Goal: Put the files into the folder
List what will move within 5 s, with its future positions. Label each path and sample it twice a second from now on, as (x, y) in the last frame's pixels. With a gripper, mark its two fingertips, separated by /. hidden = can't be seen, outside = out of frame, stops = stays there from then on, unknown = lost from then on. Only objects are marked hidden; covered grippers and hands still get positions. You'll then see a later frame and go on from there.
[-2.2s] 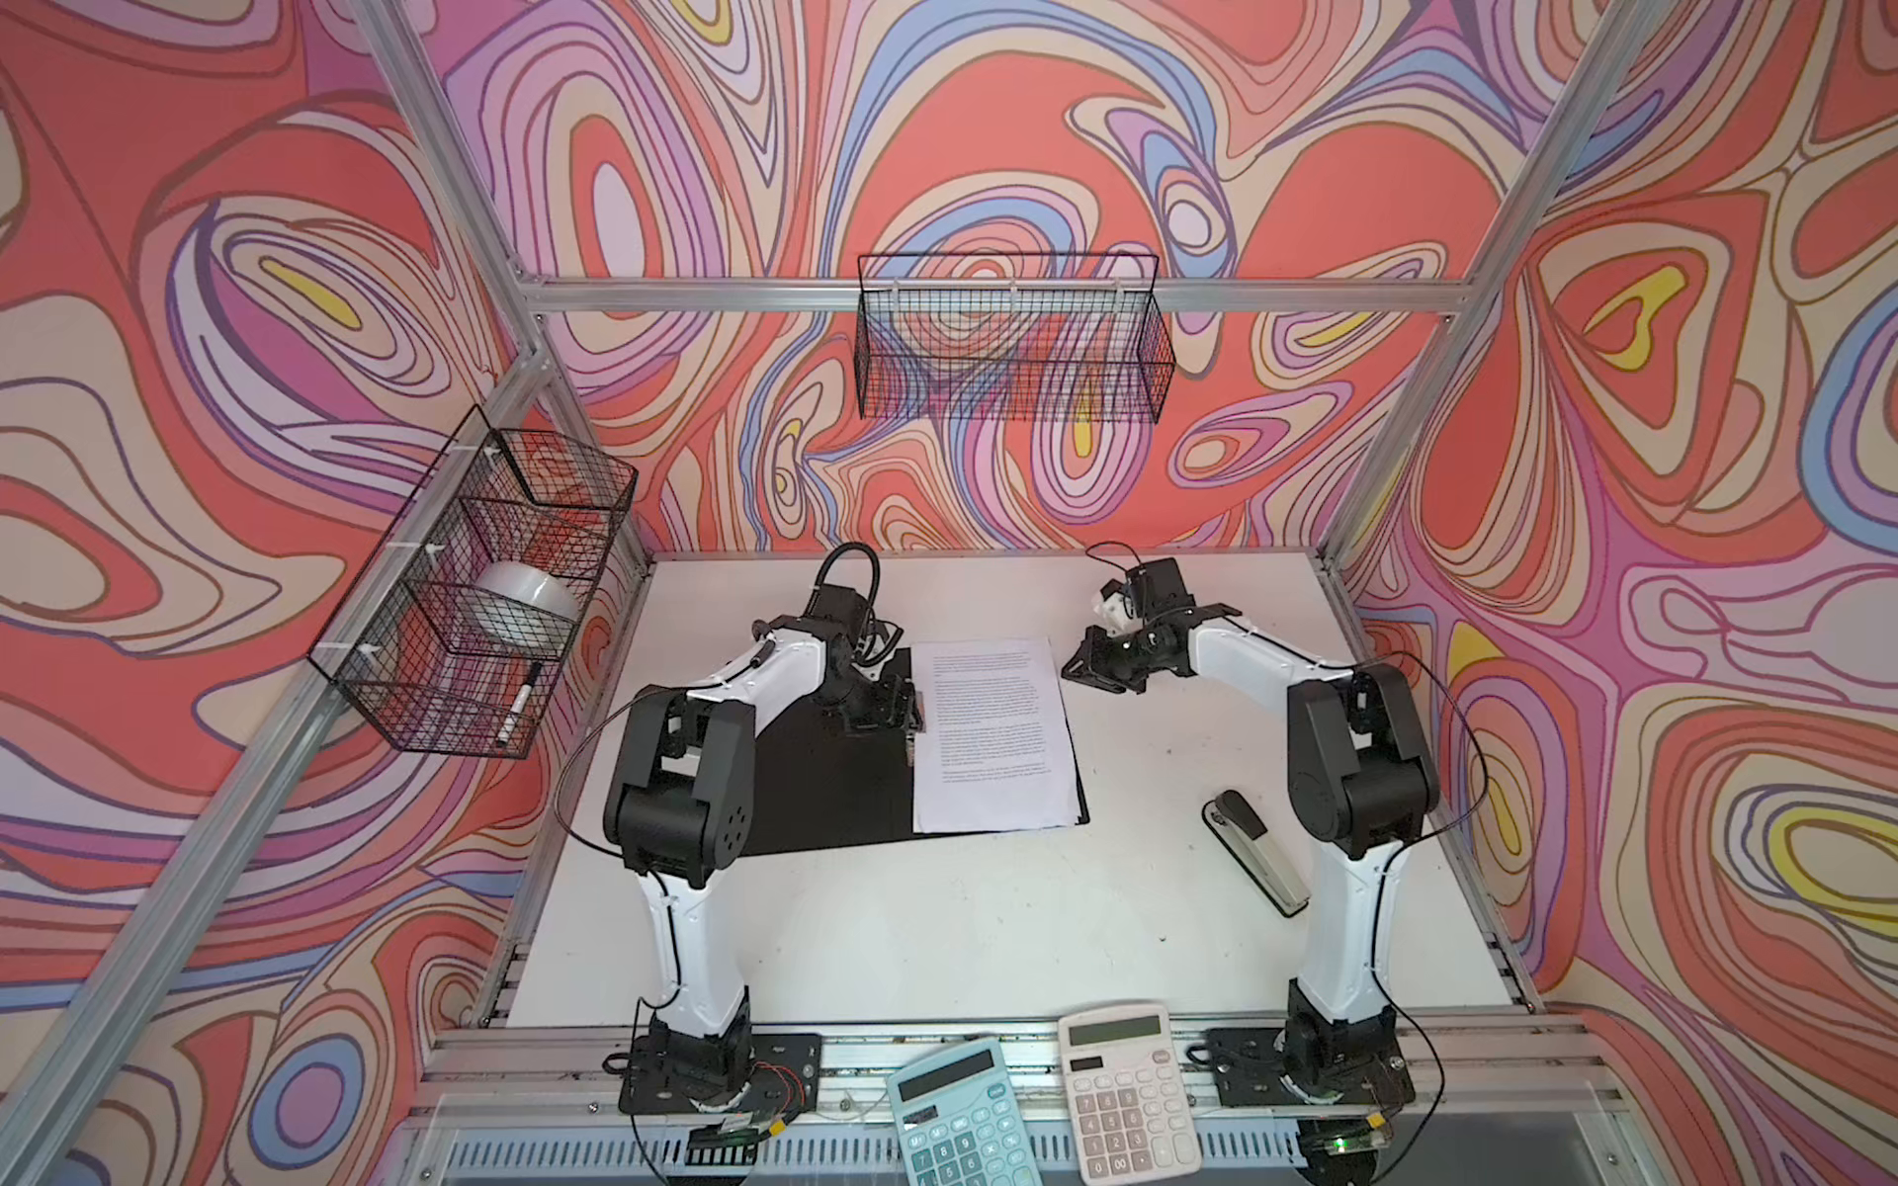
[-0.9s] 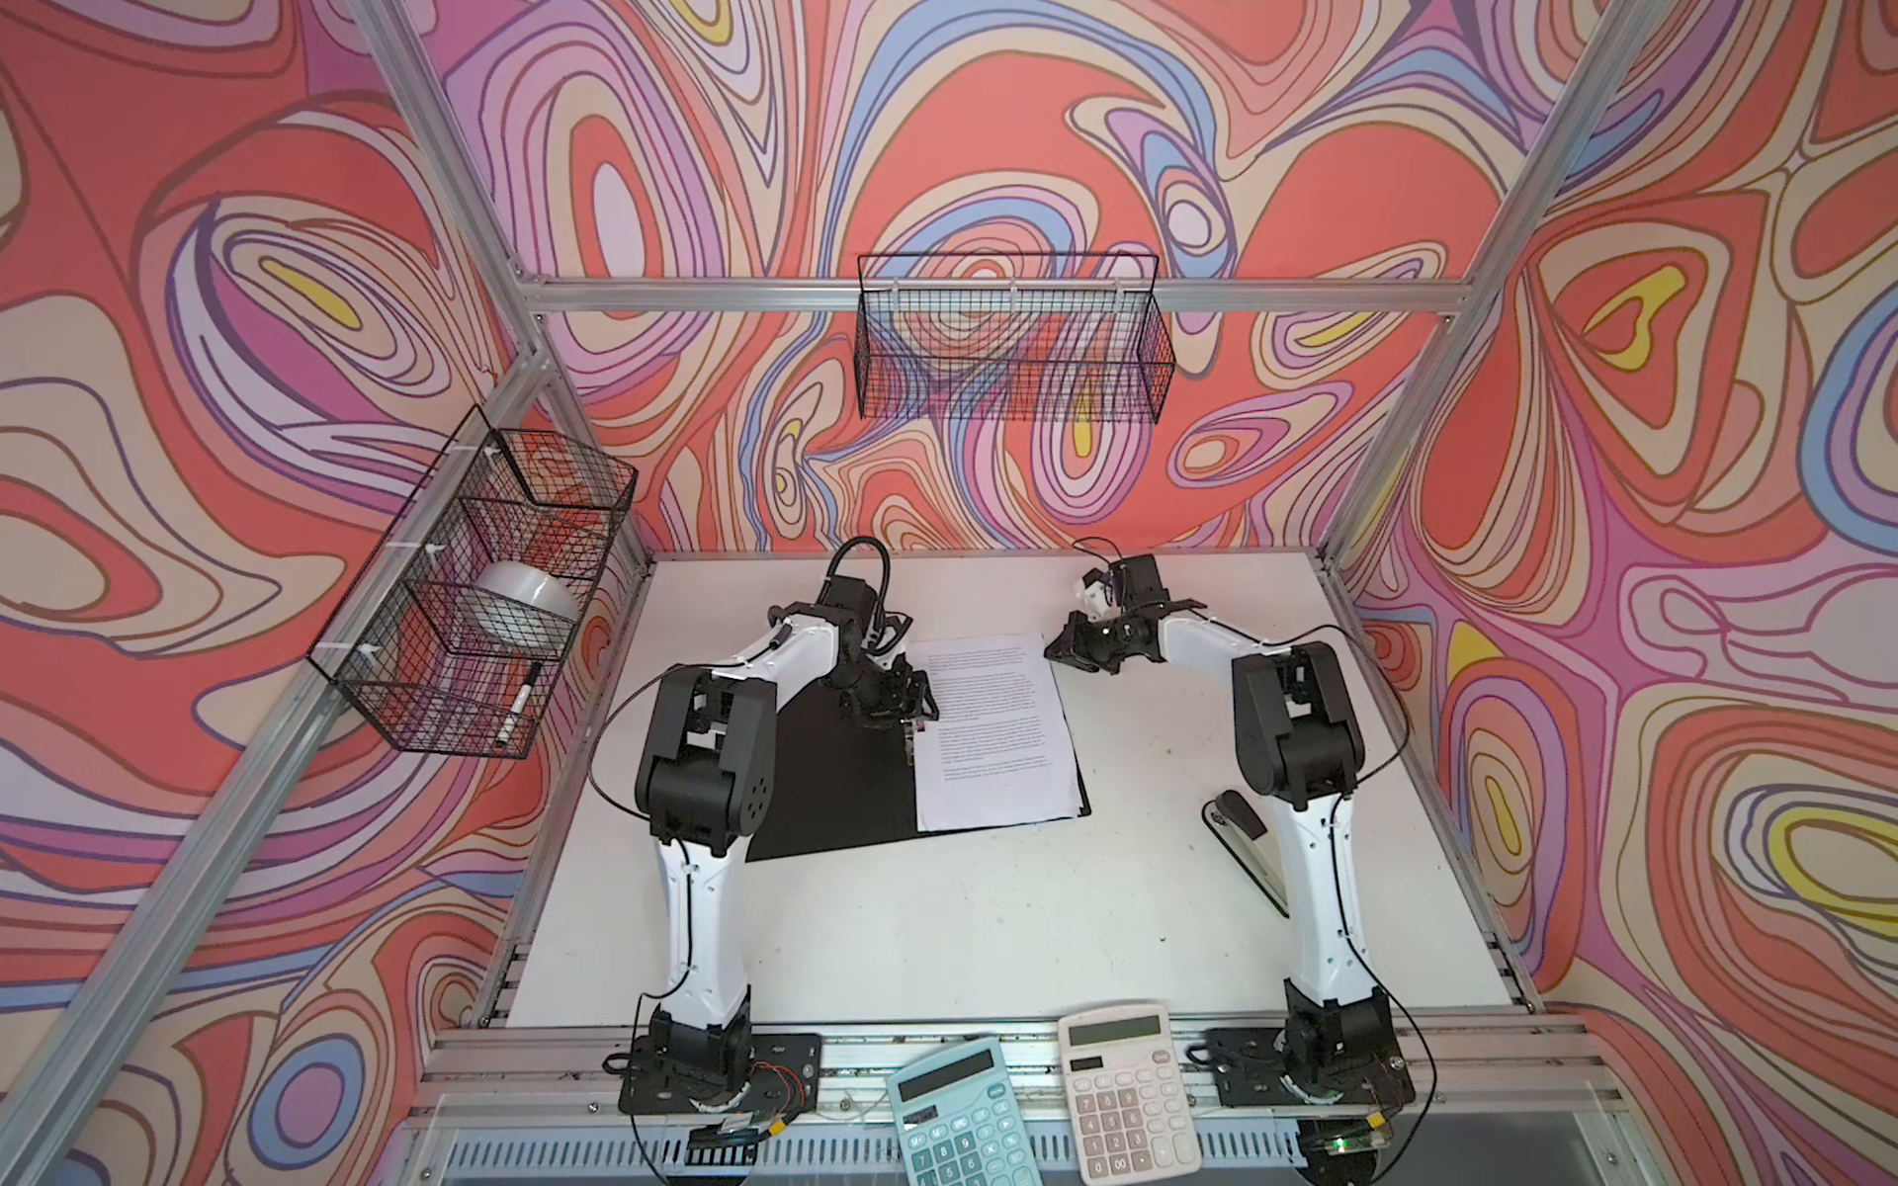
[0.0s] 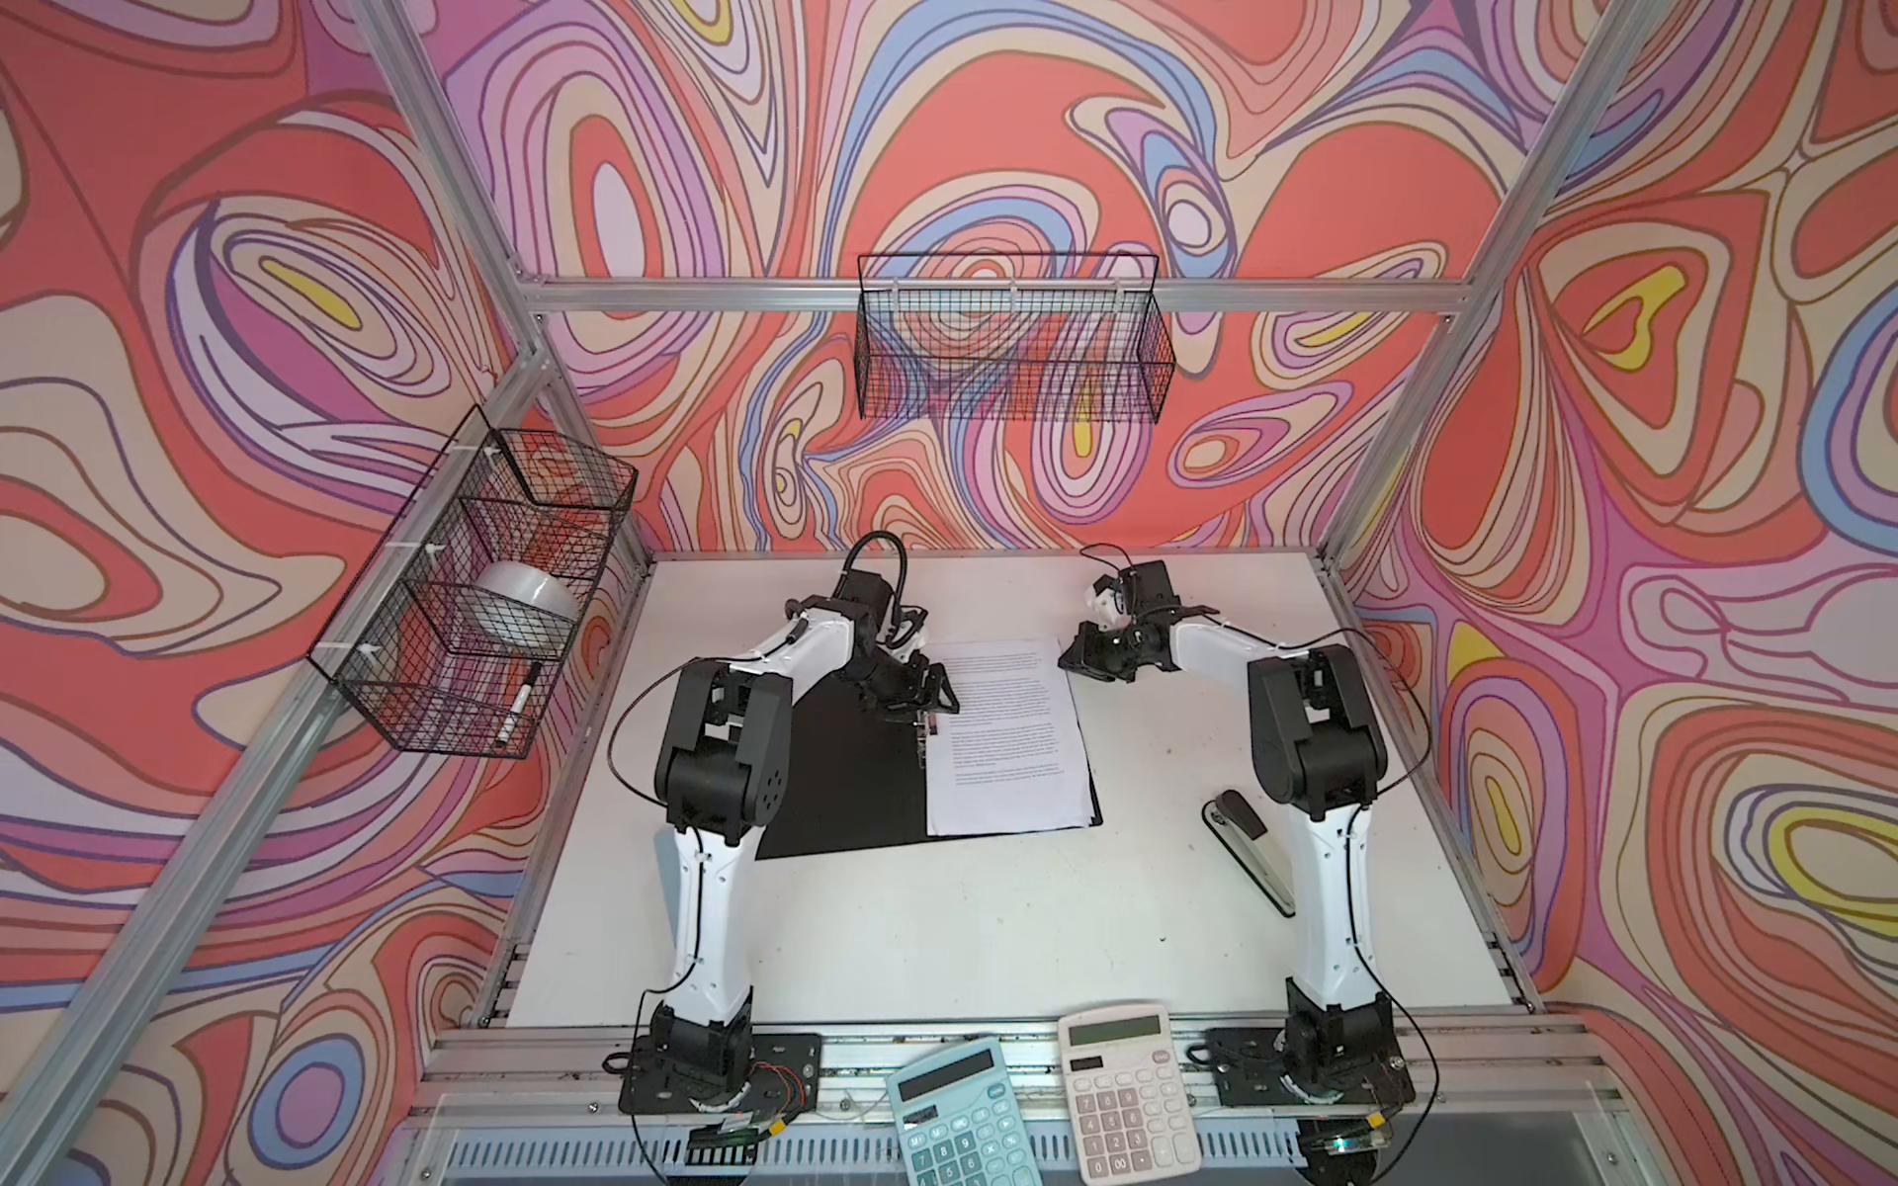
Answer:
robot's left gripper: (916, 719)/(957, 711) (917, 725)/(959, 716) (907, 728)/(950, 720) (908, 728)/(950, 720) (909, 726)/(952, 718) (909, 725)/(951, 717) (898, 724)/(941, 715) (862, 712)/(908, 705) stops

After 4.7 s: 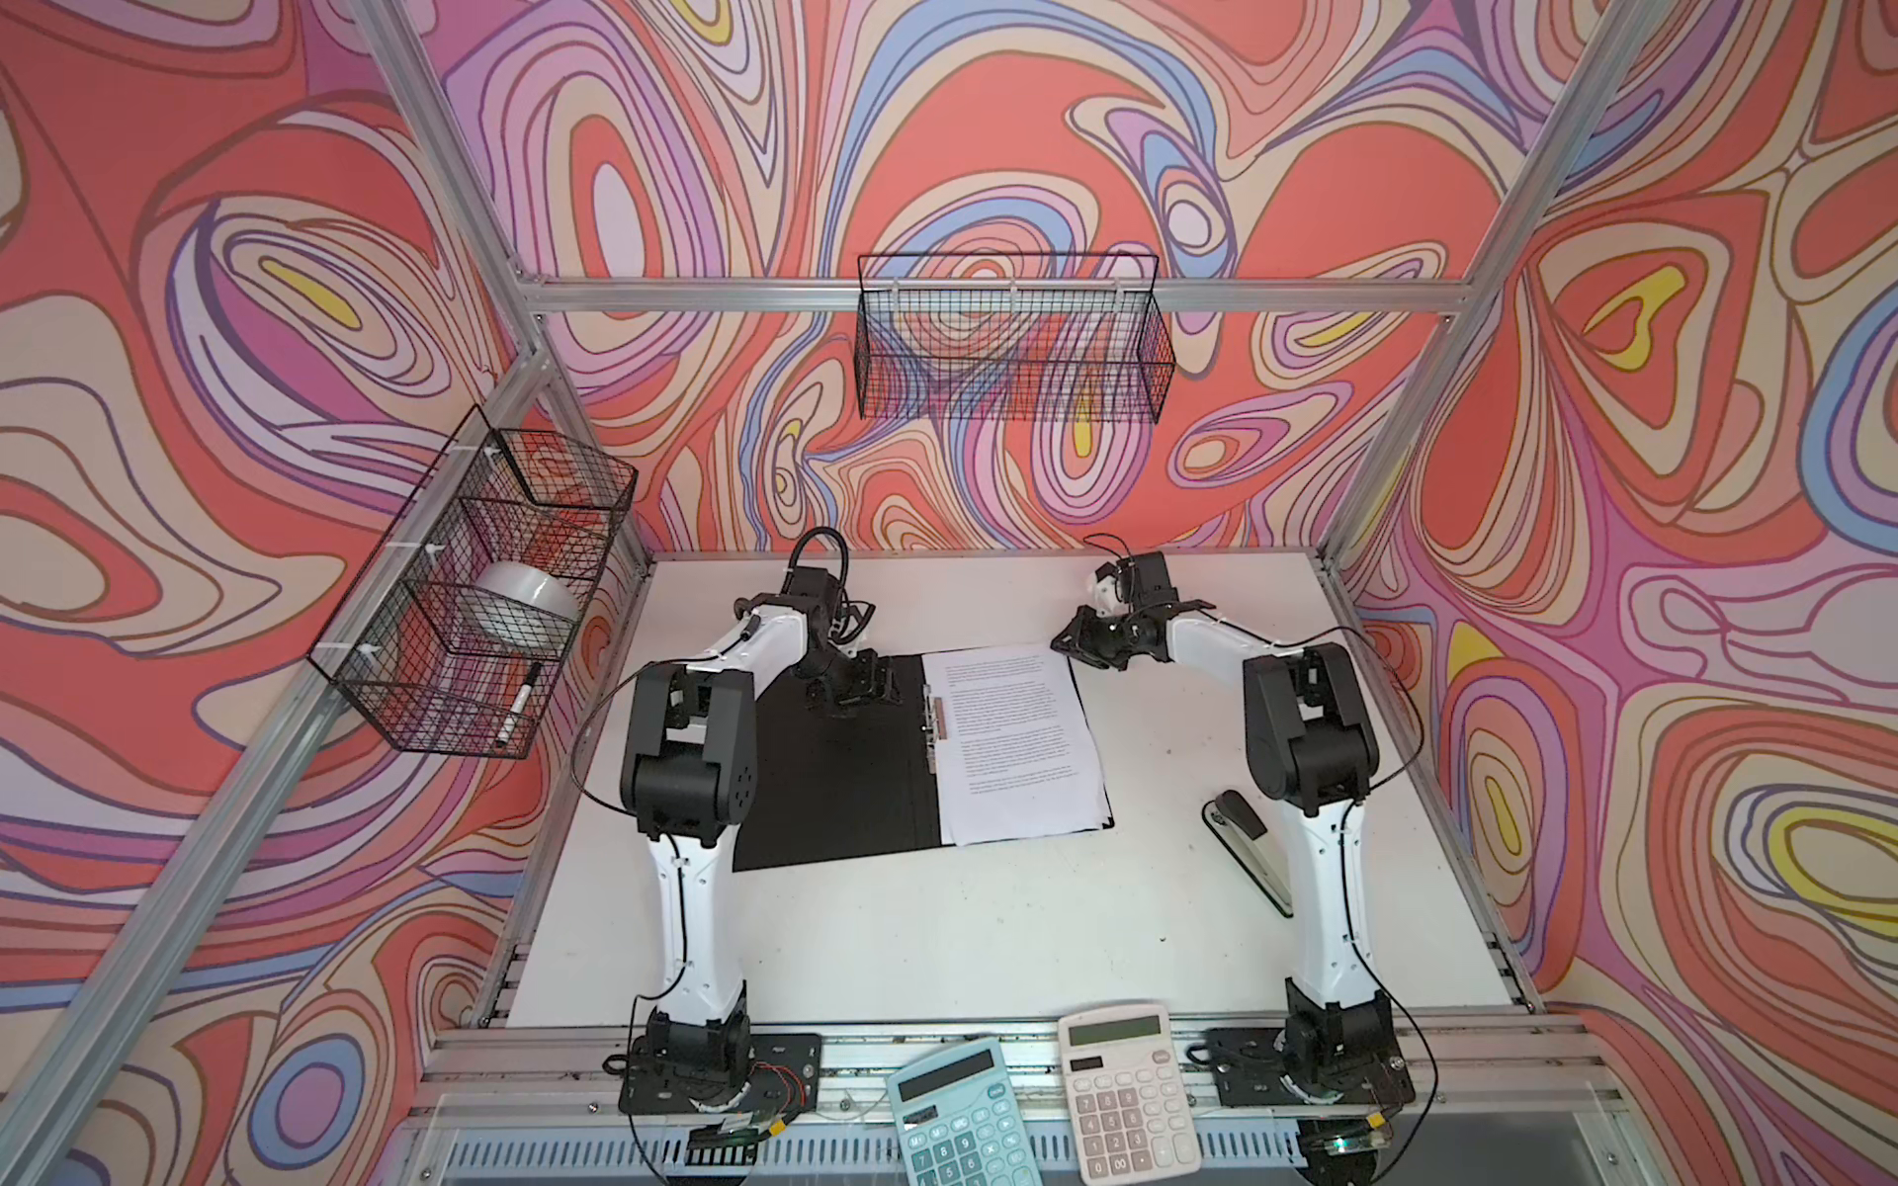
robot's left gripper: (857, 713)/(901, 702) (851, 705)/(897, 695) (847, 724)/(894, 714) (873, 755)/(919, 744) (895, 780)/(940, 770) (911, 796)/(956, 785) (920, 803)/(966, 791) (926, 806)/(971, 793) (924, 804)/(971, 792) (912, 744)/(962, 743) (887, 680)/(931, 675)
robot's right gripper: (1053, 644)/(1062, 648) (1069, 639)/(1079, 643) (1092, 733)/(1102, 739) (1094, 767)/(1102, 772) (1094, 776)/(1103, 782) (1089, 748)/(1100, 755) (1090, 747)/(1100, 754) (1085, 753)/(1093, 758) (1087, 749)/(1096, 755) (1093, 710)/(1102, 715) (1093, 699)/(1100, 702)

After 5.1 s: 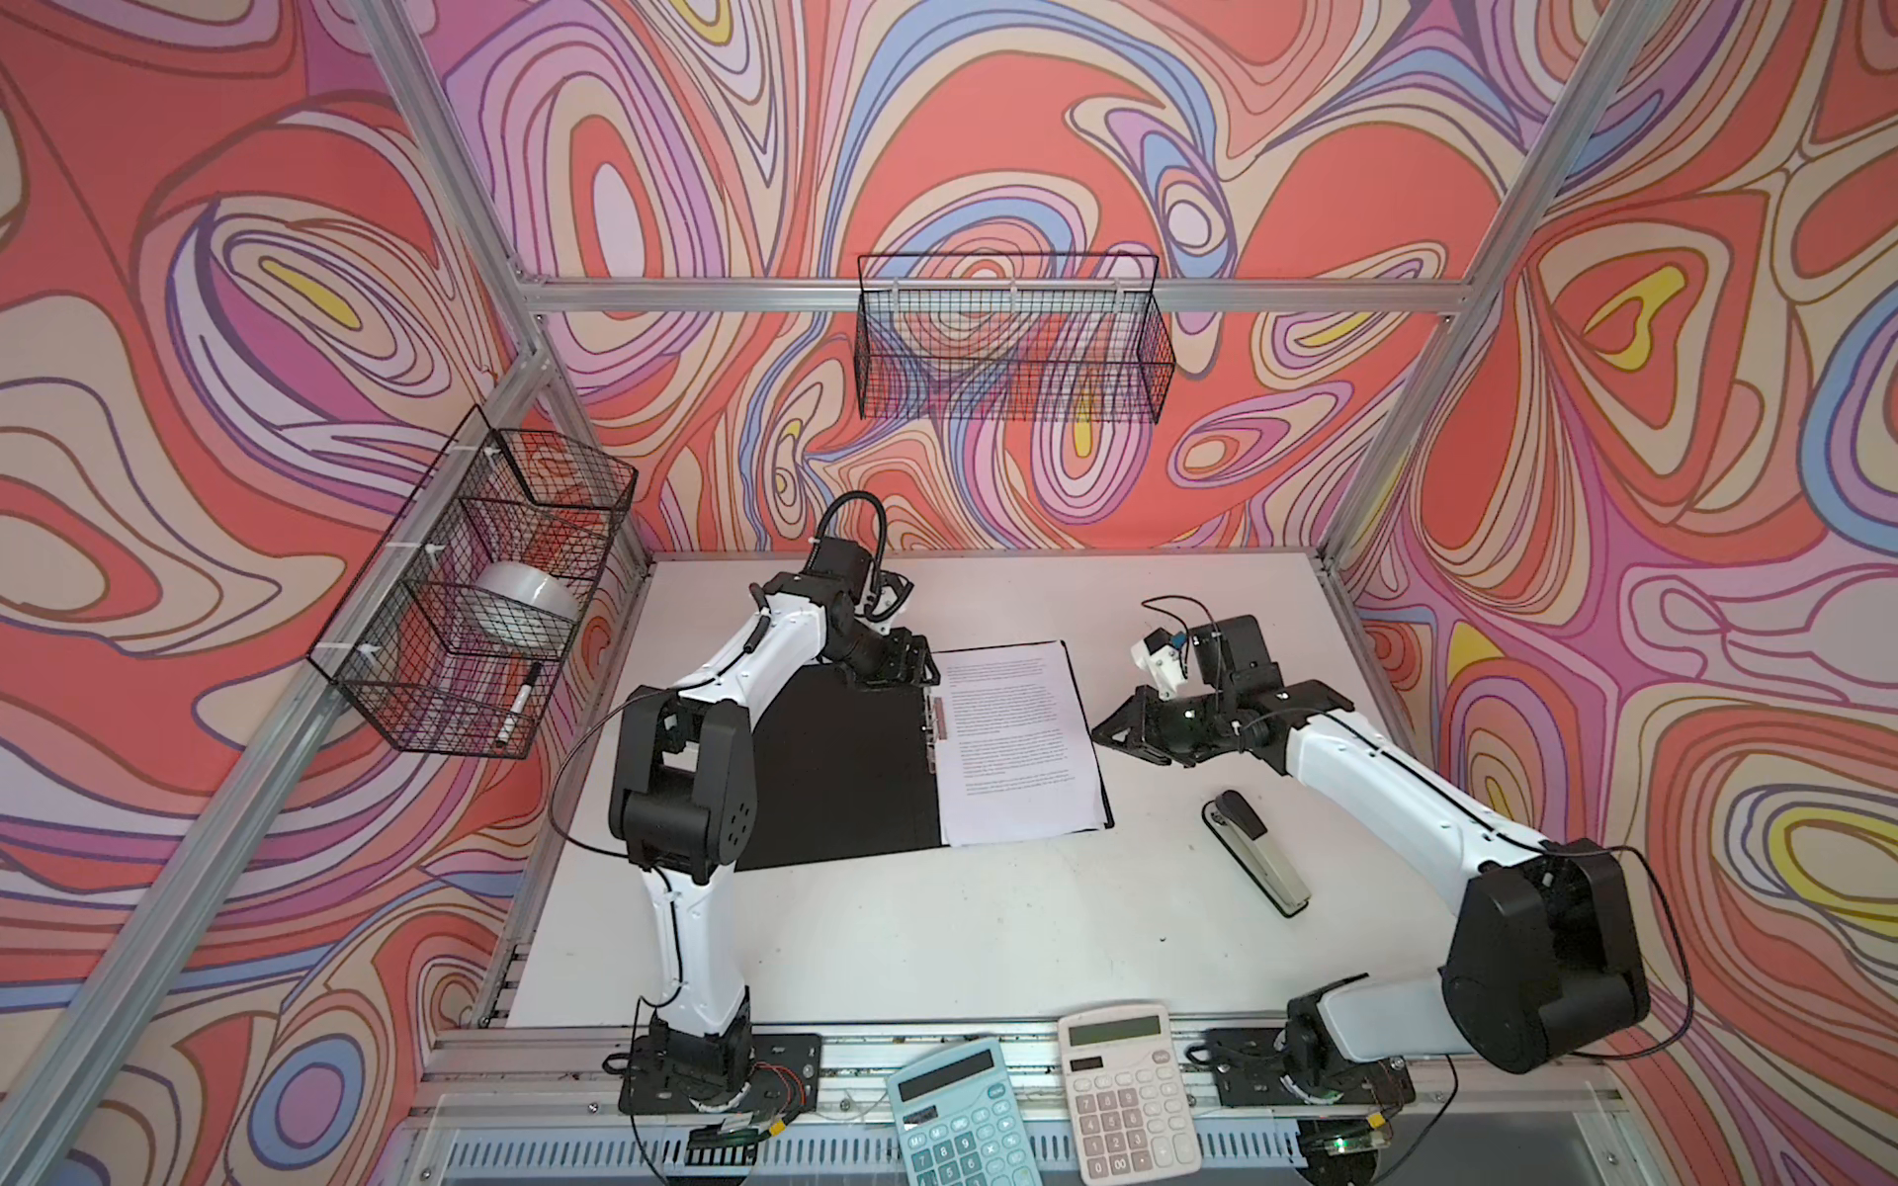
robot's left gripper: (892, 684)/(936, 680) (901, 685)/(943, 680) (911, 676)/(950, 669) (917, 685)/(954, 675) (927, 685)/(960, 672) (934, 707)/(964, 692) (939, 693)/(967, 677) (891, 678)/(930, 674) (795, 767)/(844, 773) (804, 775)/(850, 781) (808, 779)/(852, 783)
robot's right gripper: (1093, 734)/(1100, 737) (1090, 766)/(1096, 769) (1086, 766)/(1091, 769) (1083, 767)/(1088, 770) (1080, 764)/(1085, 767) (1078, 760)/(1083, 763) (1071, 742)/(1076, 745) (1048, 720)/(1056, 722) (953, 740)/(965, 739) (914, 722)/(923, 721) (920, 734)/(927, 733)

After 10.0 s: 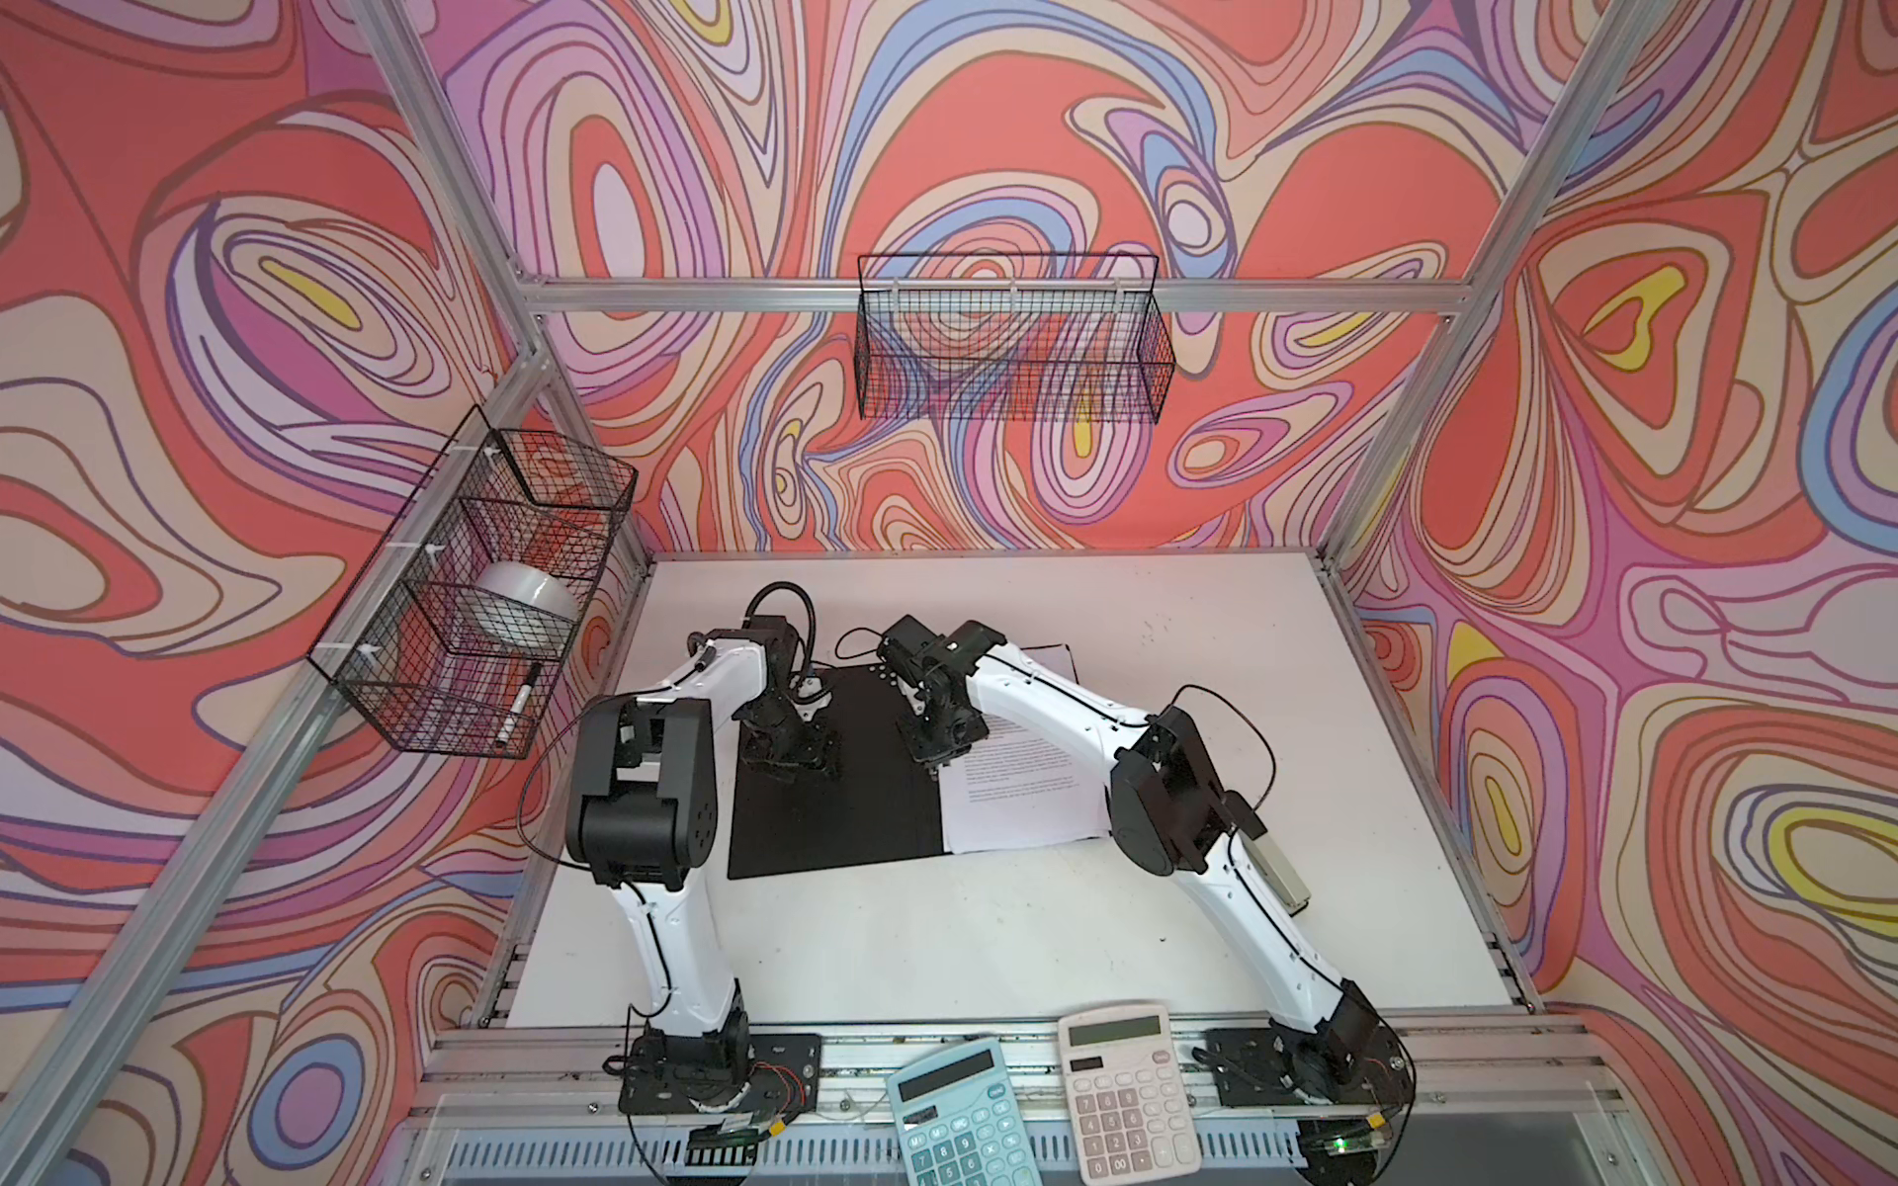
robot's left gripper: (793, 779)/(837, 781) (789, 779)/(833, 780) (789, 779)/(833, 780) (789, 779)/(833, 780) (789, 779)/(833, 780) (789, 779)/(833, 779) (800, 757)/(843, 754) (789, 727)/(838, 730) (742, 752)/(813, 762) (737, 776)/(809, 773) (720, 791)/(793, 783)
robot's right gripper: (934, 760)/(938, 758) (935, 761)/(939, 759) (936, 760)/(940, 758) (937, 761)/(941, 759) (938, 763)/(942, 762) (937, 763)/(942, 760) (947, 748)/(955, 744) (959, 691)/(972, 686) (1025, 659)/(1057, 659) (1114, 677)/(1152, 687) (1105, 680)/(1136, 692)

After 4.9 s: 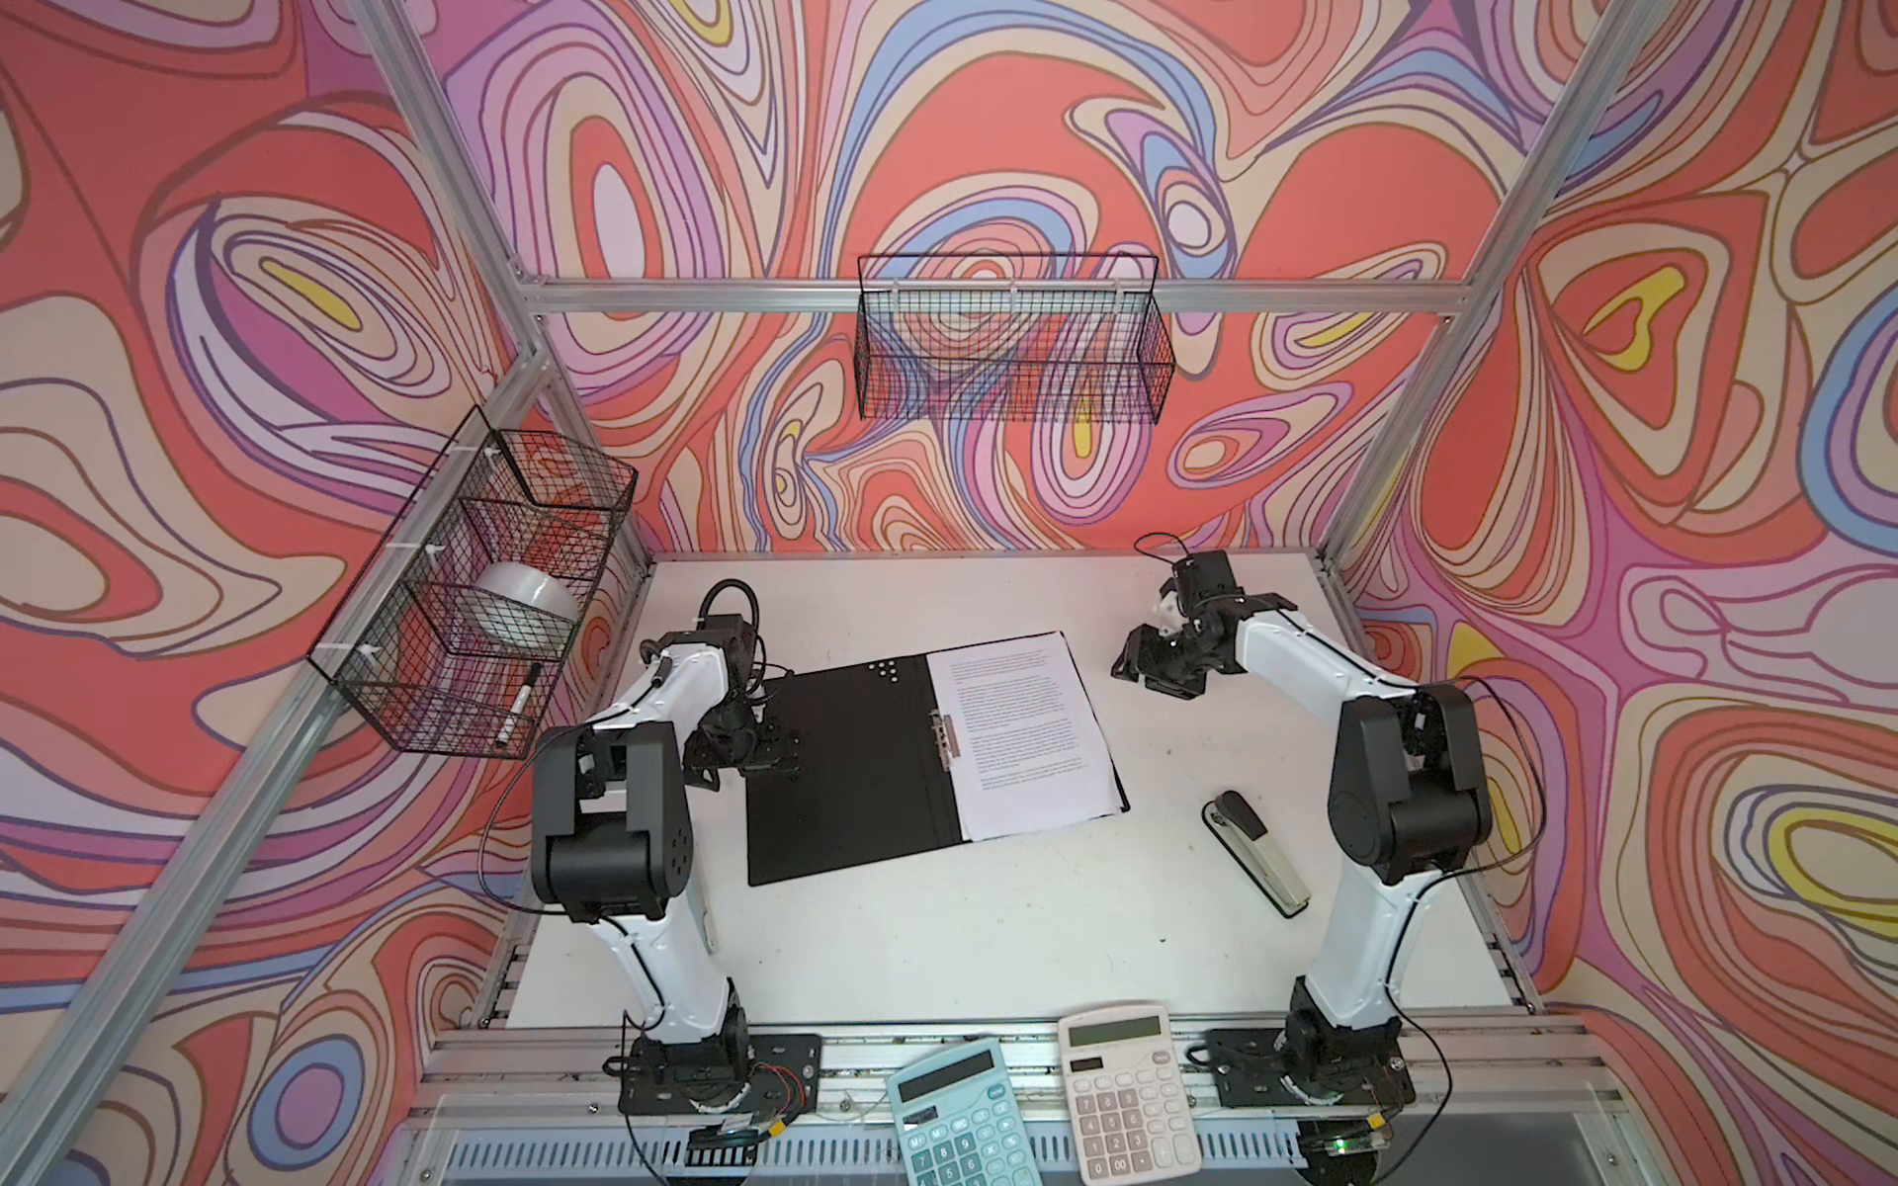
black folder: (928, 756) (928, 756) (935, 755) (948, 752) (963, 747) (969, 746) (978, 742) (985, 735) (976, 727) stops
white printed sheets: (1023, 735) (1023, 735) (1029, 735) (1040, 735) (1059, 737) (1066, 738) (1071, 737) (1077, 735) (1063, 737) (1050, 738) (1038, 738)
robot's left gripper: (720, 787)/(793, 780) (730, 792)/(801, 783) (743, 788)/(812, 775) (767, 777)/(830, 759) (783, 765)/(840, 746) (792, 760)/(844, 739) (796, 749)/(846, 727) (805, 732)/(850, 708) (841, 716)/(876, 686) (845, 697)/(877, 666) (883, 671)/(918, 647)
robot's right gripper: (1114, 672)/(1145, 683) (1098, 689)/(1127, 700) (1103, 692)/(1129, 703) (1102, 700)/(1128, 713) (1105, 711)/(1132, 723) (1112, 713)/(1139, 725) (1117, 713)/(1144, 725) (1123, 712)/(1150, 724) (1110, 714)/(1136, 726) (1103, 715)/(1126, 727) (1085, 715)/(1107, 729)

